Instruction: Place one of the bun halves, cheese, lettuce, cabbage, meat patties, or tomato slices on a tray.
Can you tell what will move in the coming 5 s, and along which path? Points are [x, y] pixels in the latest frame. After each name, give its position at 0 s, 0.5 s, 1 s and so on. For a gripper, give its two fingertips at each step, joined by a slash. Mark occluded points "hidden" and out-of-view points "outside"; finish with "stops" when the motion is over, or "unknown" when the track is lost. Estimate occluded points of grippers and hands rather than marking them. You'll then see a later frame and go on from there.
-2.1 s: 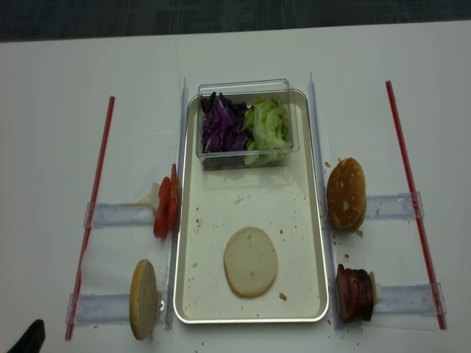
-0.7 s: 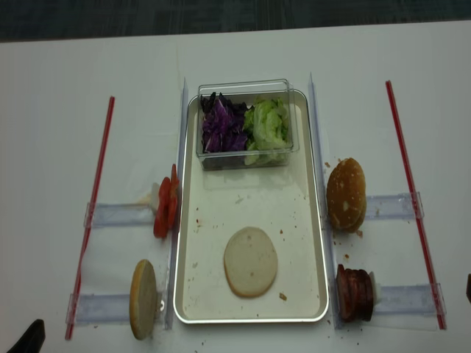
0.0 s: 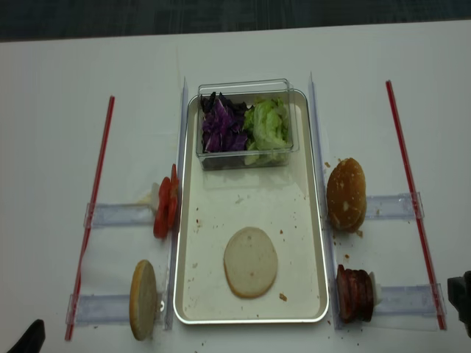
right gripper: outside outside outside [437, 210]/[467, 211] [422, 149]/[459, 148] [406, 104]/[444, 101] [388, 82]/[423, 79] [369, 79]/[401, 75] [325, 85]/[356, 79] [281, 91]/[311, 84] [262, 103]/[288, 97]

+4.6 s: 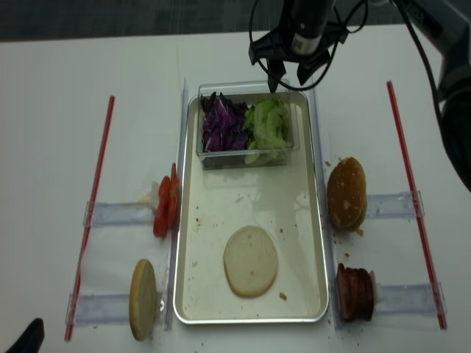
green lettuce leaf: [268, 126] [268, 126] [268, 126] [268, 126] [267, 127] [266, 128] [265, 126] [262, 117] [261, 115] [270, 151] [279, 188]
right gripper: [272, 93]/[302, 85] [259, 105]/[284, 100] [252, 116]/[274, 113] [255, 124]/[276, 121] [257, 128]/[272, 125] [262, 127]/[266, 126] [261, 123]/[265, 122] [257, 106]/[261, 106] [255, 100]/[258, 99] [264, 138]/[268, 137] [274, 176]/[278, 174]

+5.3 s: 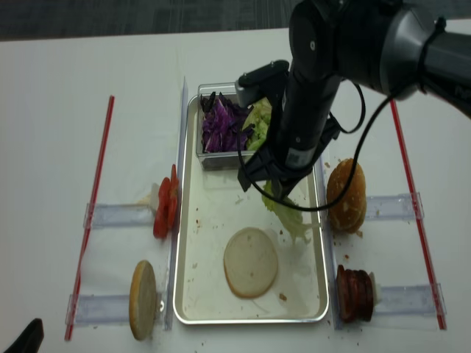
green lettuce leaf: [286, 209] [290, 243] [277, 250] [265, 255] [253, 260] [252, 266] [251, 267] [250, 263] [251, 260] stops
right gripper: [278, 200]/[283, 198] [280, 232]/[284, 230] [269, 236]/[273, 234] [257, 245]/[262, 243] [246, 254]/[250, 252] [243, 261]/[248, 259] [241, 262]/[246, 259] [240, 261]/[250, 251] [241, 263]/[260, 240] [242, 253]/[266, 223] [241, 231]/[267, 203]

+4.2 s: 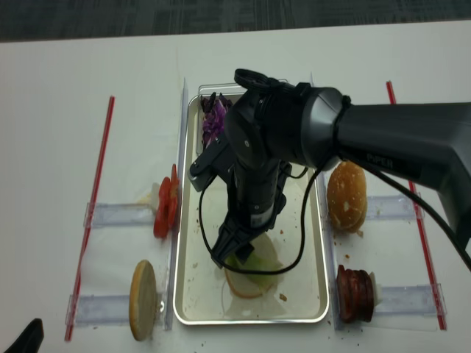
right gripper: [242, 264]/[265, 234] [241, 242]/[266, 214] [241, 220]/[267, 194] [240, 198]/[269, 174] [287, 145]/[318, 131] [345, 114]/[380, 107] [387, 98]/[422, 96] [400, 97]/[436, 98] [407, 120]/[444, 121] [423, 179]/[463, 179] [433, 226]/[470, 224]

